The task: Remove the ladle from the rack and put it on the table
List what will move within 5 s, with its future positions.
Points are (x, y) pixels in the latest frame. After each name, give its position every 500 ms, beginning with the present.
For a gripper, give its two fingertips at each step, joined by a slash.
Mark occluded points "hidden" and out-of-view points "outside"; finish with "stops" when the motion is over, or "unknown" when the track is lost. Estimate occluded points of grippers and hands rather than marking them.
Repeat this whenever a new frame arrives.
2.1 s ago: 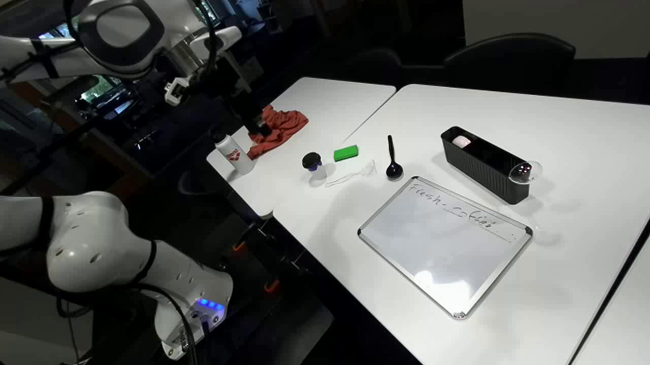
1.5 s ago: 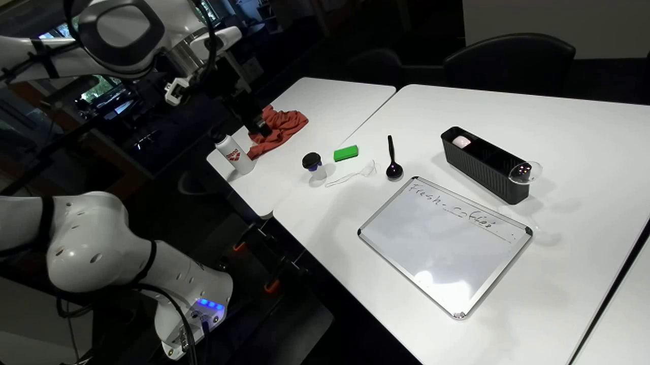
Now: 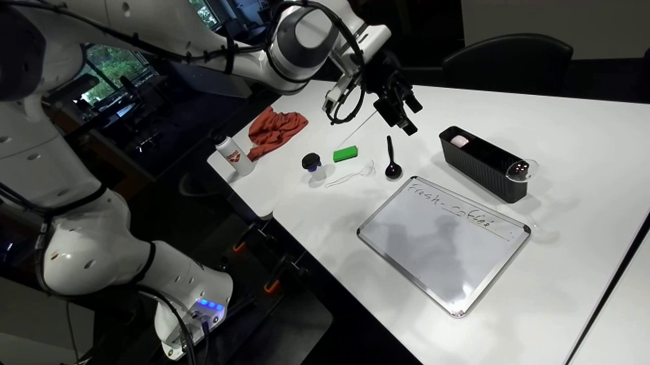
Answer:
clear plastic ladle: (508, 169) (508, 169) (508, 169) (508, 169) (508, 169) (508, 169) (508, 169) (508, 169) (509, 167) (510, 166) (525, 146)
gripper: (415, 130)/(418, 109) (423, 141)/(437, 117) (443, 160)/(466, 136) (461, 167)/(489, 142) (465, 172)/(494, 147) (480, 181)/(513, 157) (489, 182)/(524, 159) (496, 187)/(531, 164) (510, 187)/(531, 174) (521, 178)/(526, 174) (531, 159)/(537, 155)

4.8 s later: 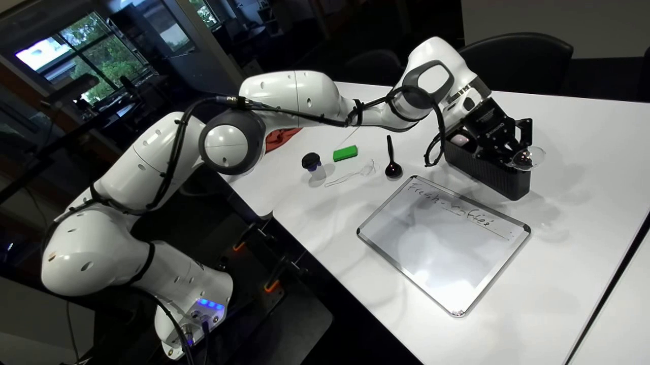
clear plastic ladle: (513, 160) (544, 124) (569, 112) (559, 151) (535, 200) (526, 229) (527, 247) (530, 263) (535, 277) (540, 290) (541, 298)
gripper: (525, 170)/(530, 167) (548, 136)/(554, 131) (581, 119)/(588, 113) (562, 166)/(571, 162) (533, 218)/(541, 218) (512, 238)/(519, 239) (521, 254)/(528, 255) (522, 281)/(529, 283) (524, 305)/(530, 307) (522, 302)/(538, 307) (515, 290)/(560, 303)

